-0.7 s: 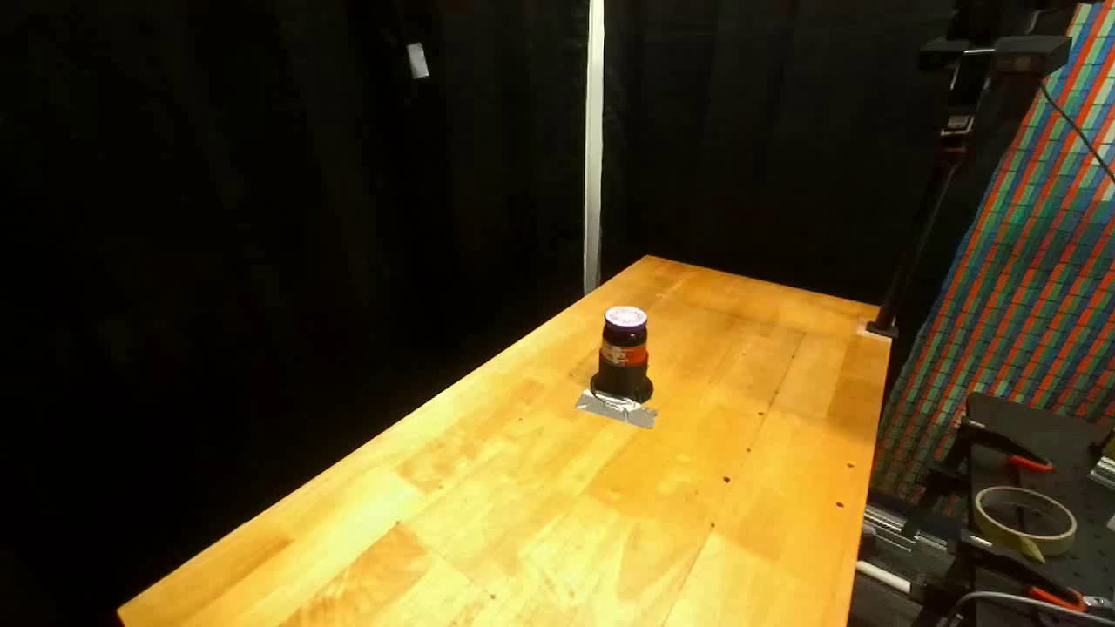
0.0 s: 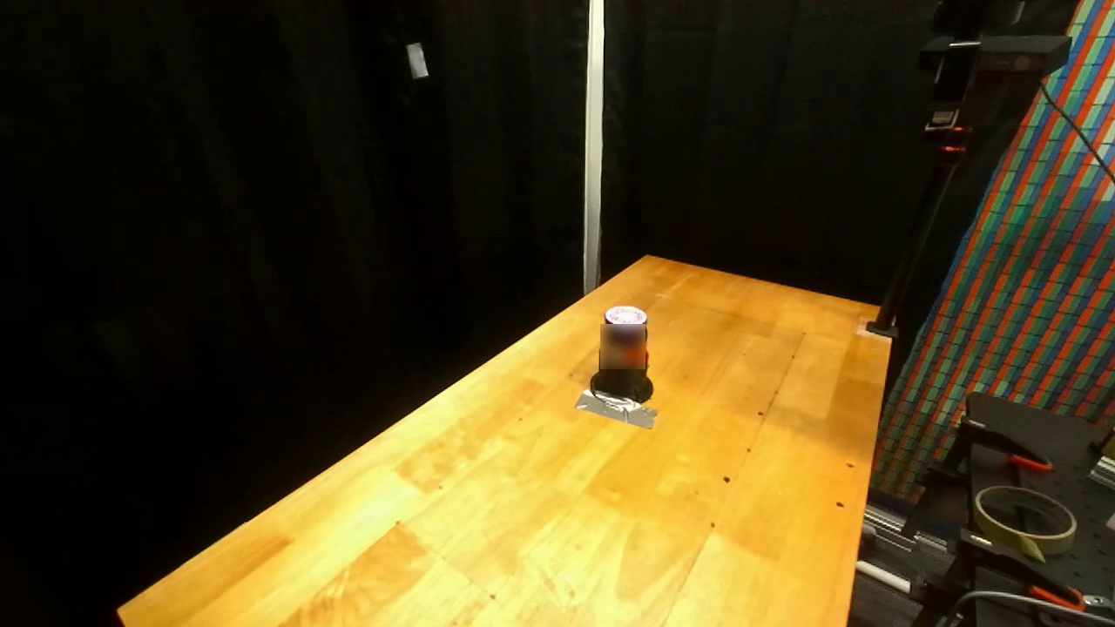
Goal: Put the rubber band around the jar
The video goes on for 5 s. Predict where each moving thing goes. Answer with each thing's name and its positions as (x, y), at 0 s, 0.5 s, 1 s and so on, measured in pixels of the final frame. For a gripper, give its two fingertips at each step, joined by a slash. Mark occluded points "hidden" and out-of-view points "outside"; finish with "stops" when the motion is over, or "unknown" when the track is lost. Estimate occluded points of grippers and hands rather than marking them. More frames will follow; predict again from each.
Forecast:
thin rubber band: (944, 129) (814, 174) (683, 219) (633, 265) (617, 296) (610, 314) (613, 323) (623, 328) (633, 333) stops
gripper: (939, 127)/(933, 142) (829, 150)/(823, 180) (688, 215)/(672, 241) (645, 260)/(624, 285) (630, 287)/(607, 309) (624, 305)/(600, 327) (623, 315)/(600, 337) (636, 323)/(611, 343) (657, 329)/(633, 347) (668, 350)/(656, 360) (670, 345)/(670, 345)

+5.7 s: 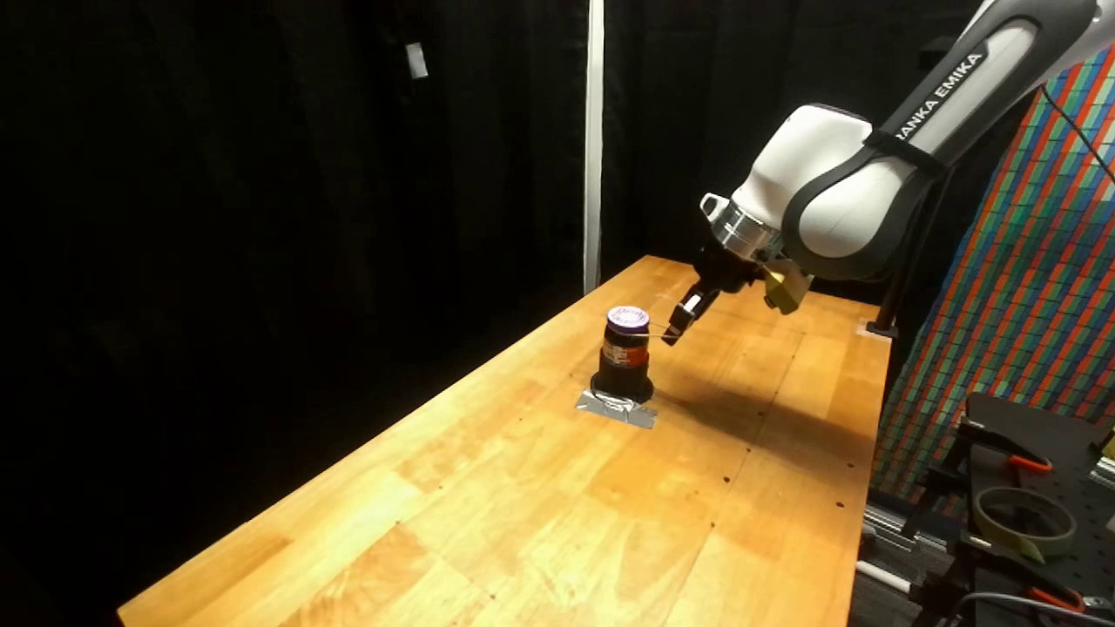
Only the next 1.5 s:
gripper: (667, 342)/(667, 342) (663, 333)/(663, 333) (668, 326)/(668, 327) (664, 317)/(664, 318)

